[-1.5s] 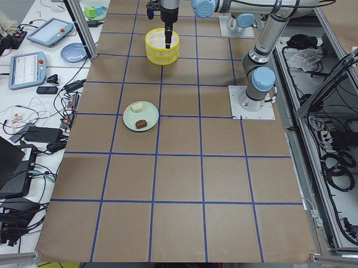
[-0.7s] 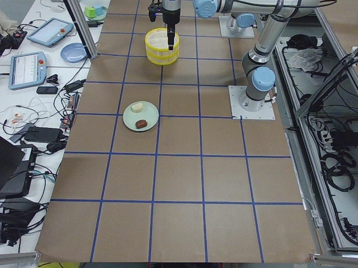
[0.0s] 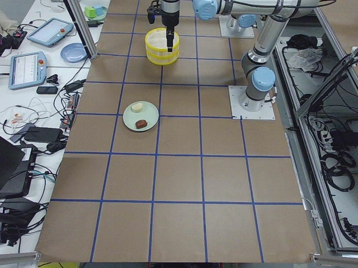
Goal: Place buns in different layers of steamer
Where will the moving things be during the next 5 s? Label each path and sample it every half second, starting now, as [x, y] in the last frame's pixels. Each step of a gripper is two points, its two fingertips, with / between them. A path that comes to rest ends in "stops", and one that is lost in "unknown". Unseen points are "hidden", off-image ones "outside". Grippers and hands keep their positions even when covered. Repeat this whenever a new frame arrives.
white bun: [137, 107] [137, 107] [137, 107] [137, 107] [137, 107] [137, 107] [137, 107] [137, 108] [135, 102] [132, 87] [138, 60]
yellow steamer layer: [162, 42] [162, 42] [162, 42] [163, 34] [164, 17] [164, 0] [167, 0] [170, 0] stops
robot's left gripper: [170, 52]/[171, 41] [170, 55]/[170, 43] [164, 66]/[163, 54] [151, 81]/[150, 68] [143, 97]/[140, 85] [143, 108]/[139, 96] [142, 113]/[139, 102] [141, 114]/[137, 104] [139, 110]/[138, 108] [134, 95]/[133, 93] [138, 61]/[137, 59]
robot's right gripper: [163, 10]/[164, 3] [163, 30]/[164, 23] [164, 35]/[164, 32] [162, 28]/[163, 28] [164, 7]/[164, 6] outside outside stops

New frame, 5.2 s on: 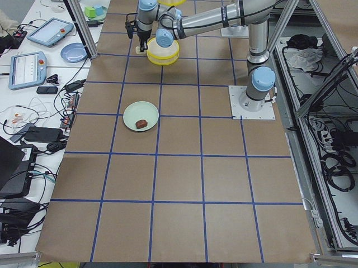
white bun: [140, 50] [149, 43] [157, 40] [161, 45] hidden hidden hidden hidden hidden hidden hidden
yellow steamer layer: [171, 0] [171, 0] [171, 0] [170, 1] [167, 6] [164, 10] [161, 17] [157, 36] [160, 39] [161, 41] [162, 42]
robot's left gripper: [142, 53]/[142, 52] [154, 42]/[154, 41] [161, 42]/[161, 40] [161, 46]/[161, 37] [161, 46]/[162, 35] [155, 53]/[155, 43] [147, 82]/[145, 71] [148, 106]/[144, 94] [146, 120]/[141, 108] [144, 125]/[139, 114] [143, 126]/[138, 116]
robot's right gripper: outside outside outside outside outside outside [162, 9]/[162, 8] [160, 28]/[160, 27] [162, 31]/[162, 31] stops

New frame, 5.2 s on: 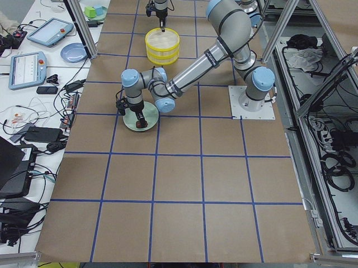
brown bun: [142, 124] [139, 117] [137, 109] [138, 93] [142, 67] [146, 41] [156, 38] [163, 36] stops
robot's left gripper: [143, 127]/[138, 116] [143, 127]/[140, 118] [139, 119]/[139, 117] [135, 90]/[134, 88] [139, 57]/[138, 56] [150, 38]/[150, 36] [160, 37]/[158, 34] [164, 39]/[159, 28] [162, 37]/[157, 25] [152, 45]/[150, 32] [153, 53]/[153, 42]
robot's right gripper: [164, 33]/[164, 32] [162, 31]/[163, 27] [166, 11]/[167, 2] [167, 0]/outside outside outside stops

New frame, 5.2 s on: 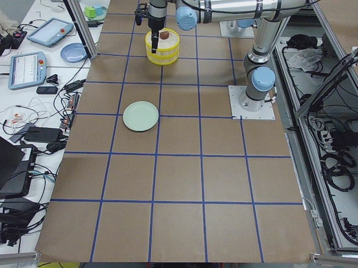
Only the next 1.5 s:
robot's left gripper: [154, 54]/[154, 43] [161, 51]/[162, 41] [165, 45]/[167, 34] [167, 45]/[169, 34]

